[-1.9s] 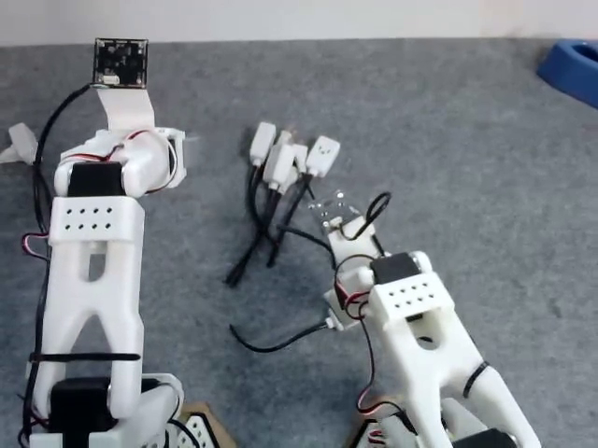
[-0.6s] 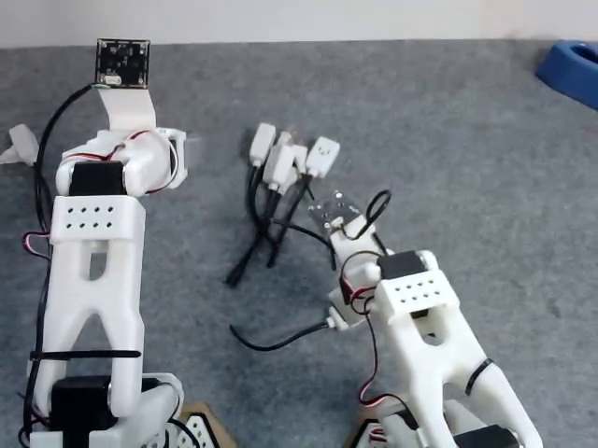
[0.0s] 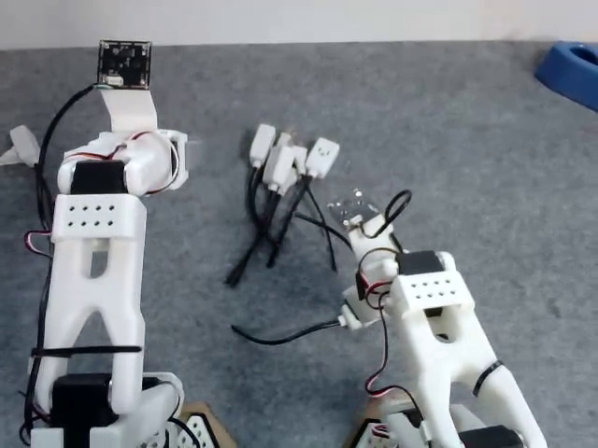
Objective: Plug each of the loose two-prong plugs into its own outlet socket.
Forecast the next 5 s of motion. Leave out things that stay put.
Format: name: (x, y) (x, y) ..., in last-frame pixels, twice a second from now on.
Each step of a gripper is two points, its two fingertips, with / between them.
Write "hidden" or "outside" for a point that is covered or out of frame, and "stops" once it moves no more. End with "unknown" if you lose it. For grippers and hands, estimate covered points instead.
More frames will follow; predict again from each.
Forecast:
white two-prong plug with black cord: (359, 257) (358, 262) (335, 276) (313, 289) (307, 301) (305, 312) (305, 312) (305, 312) (305, 312) (305, 309) (308, 305)
left gripper: (201, 142)/(142, 149) (198, 145)/(143, 151) (205, 148)/(149, 153) (212, 152)/(155, 155) (238, 194)/(188, 181) (268, 245)/(229, 215) (304, 327)/(316, 285) (315, 322)/(325, 288) (327, 318)/(335, 291) (335, 315)/(340, 293) (333, 305)/(337, 289)
right gripper: (370, 286)/(383, 274) (367, 293)/(380, 282) (361, 300)/(379, 284) (354, 307)/(379, 287) (360, 304)/(390, 286) (369, 299)/(404, 285) (406, 303)/(441, 299) (416, 305)/(451, 305) (426, 308)/(461, 311) stops

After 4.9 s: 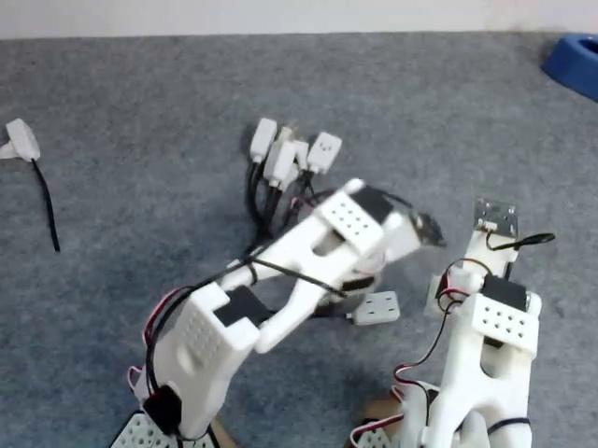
white two-prong plug with black cord: (307, 305) (310, 304) (310, 304) (312, 304) (314, 302) (316, 299) hidden (383, 280) stops
left gripper: (336, 306)/(340, 291) (320, 299)/(327, 278) (323, 306)/(330, 285) (334, 300)/(339, 280) (337, 311)/(341, 289) (347, 296)/(350, 282) (377, 271)/(380, 259) (382, 301)/(391, 275) (361, 332)/(376, 295) (359, 340)/(373, 305) (366, 327)/(374, 297)
right gripper: (428, 308)/(462, 313) (428, 308)/(462, 313) (464, 319)/(495, 331) (488, 332)/(516, 348) stops

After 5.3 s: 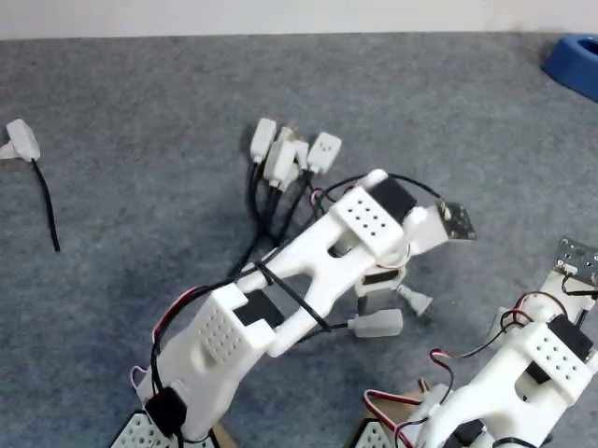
white outlet socket with black cord: (350, 327) (348, 326) (348, 325) (348, 324) (348, 324) (348, 325) (348, 326) (287, 313) (284, 336) (281, 359) (275, 346)
left gripper: (362, 315)/(372, 287) (356, 313)/(365, 285) (363, 308)/(371, 279) (363, 326)/(375, 289) (359, 346)/(372, 303) (359, 342)/(369, 308) (363, 342)/(367, 309) (295, 332)/(301, 297) (288, 355)/(299, 322) (280, 378)/(297, 348) (272, 366)/(290, 333)

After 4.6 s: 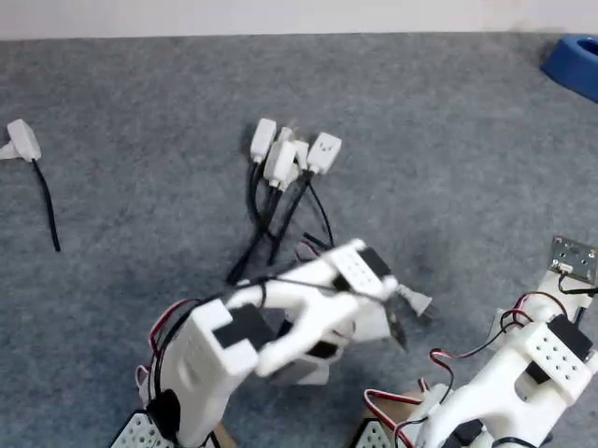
white outlet socket with black cord: (280, 364) (274, 341) (268, 318) (253, 304) (268, 329) stops
left gripper: (278, 383)/(297, 353) (271, 362)/(288, 328) (263, 342)/(278, 303) (250, 329)/(262, 287) (275, 349)/(284, 310) (292, 367)/(288, 308) (224, 275)/(181, 244) (179, 227)/(115, 215) (171, 248)/(109, 238) (164, 268)/(104, 261) (158, 286)/(101, 277)
right gripper: (486, 339)/(515, 349) (484, 338)/(513, 348) (483, 338)/(512, 347) (477, 336)/(507, 344) (477, 336)/(507, 344) (477, 336)/(507, 344) (413, 319)/(445, 305) (376, 309)/(409, 283) (382, 313)/(411, 284) (389, 317)/(414, 286) (394, 318)/(417, 287)

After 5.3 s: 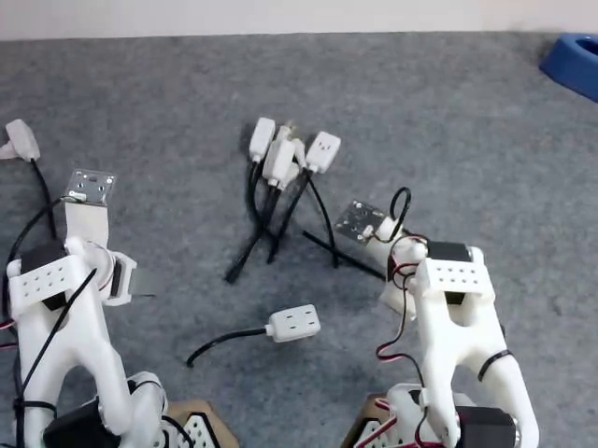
white two-prong plug with black cord: (385, 279) (385, 279) (386, 278) (363, 244) (339, 210) (313, 187) (275, 205) (260, 221) (283, 236) (308, 231) (305, 214)
left gripper: (156, 296)/(101, 280) (148, 292)/(93, 280) (147, 293)/(93, 280) (189, 285)/(131, 268) (231, 276)/(168, 257) (263, 269)/(201, 247) (258, 264)/(216, 247) (255, 261)/(221, 245) (262, 264)/(215, 243) (271, 263)/(206, 241) (271, 257)/(201, 238)
right gripper: (396, 317)/(418, 287) (402, 310)/(417, 289) (406, 303)/(417, 290) (372, 272)/(386, 263) (339, 241)/(355, 236) (305, 220)/(324, 218) (272, 239)/(291, 235) (256, 253)/(275, 248) (274, 262)/(293, 256) (295, 253)/(314, 250) (287, 237)/(306, 237)

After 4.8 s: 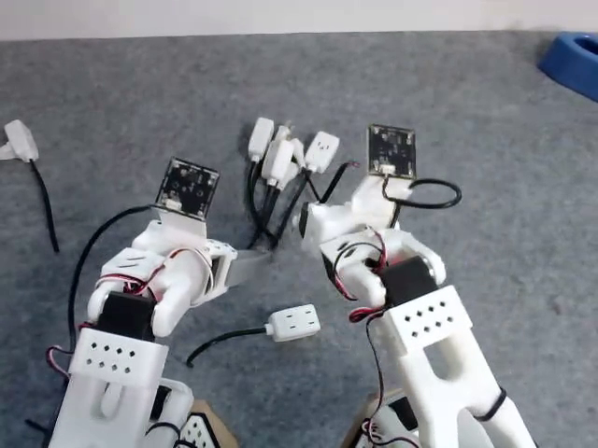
white two-prong plug with black cord: (320, 207) (284, 225) (282, 233) (266, 242) (253, 249) (253, 249) (253, 249) (254, 247) (264, 228) (288, 200) (299, 200)
left gripper: (272, 255)/(198, 238) (269, 259)/(206, 238) (275, 260)/(207, 238) (259, 242)/(185, 233) (240, 225)/(161, 229) (215, 216)/(138, 229) (217, 223)/(139, 229) (219, 224)/(141, 230) (220, 220)/(141, 230) (231, 253)/(167, 237) (270, 282)/(209, 250)
right gripper: (301, 229)/(320, 231) (267, 249)/(286, 247) (269, 250)/(290, 245) (279, 264)/(304, 245) (285, 278)/(312, 248) (271, 291)/(292, 263) (268, 283)/(285, 262) (270, 278)/(284, 262) (279, 260)/(293, 248) (290, 239)/(307, 233) (290, 242)/(309, 240)

